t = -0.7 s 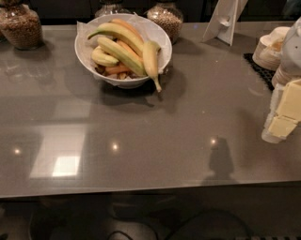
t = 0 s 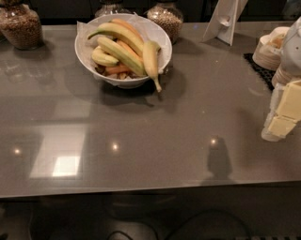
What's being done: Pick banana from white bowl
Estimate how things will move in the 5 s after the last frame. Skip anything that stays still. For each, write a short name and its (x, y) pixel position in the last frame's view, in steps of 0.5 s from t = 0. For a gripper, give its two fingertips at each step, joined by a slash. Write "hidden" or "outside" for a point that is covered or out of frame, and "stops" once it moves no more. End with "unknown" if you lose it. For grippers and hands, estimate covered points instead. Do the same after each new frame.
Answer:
robot gripper: (261, 50)/(265, 137) (227, 26)/(238, 118) (202, 9)/(218, 98) (188, 0)/(207, 85) (177, 0)/(200, 75) (158, 0)/(188, 59) (136, 2)/(178, 51) (126, 11)/(172, 52) (130, 30)/(167, 62) (133, 45)/(163, 68) (134, 48)/(161, 65)

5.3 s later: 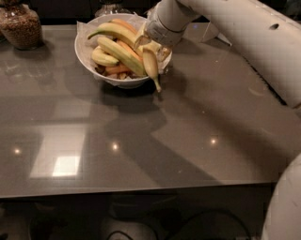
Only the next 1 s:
robot gripper: (135, 48)/(160, 61) (140, 51)/(159, 57) (141, 52)/(159, 57)

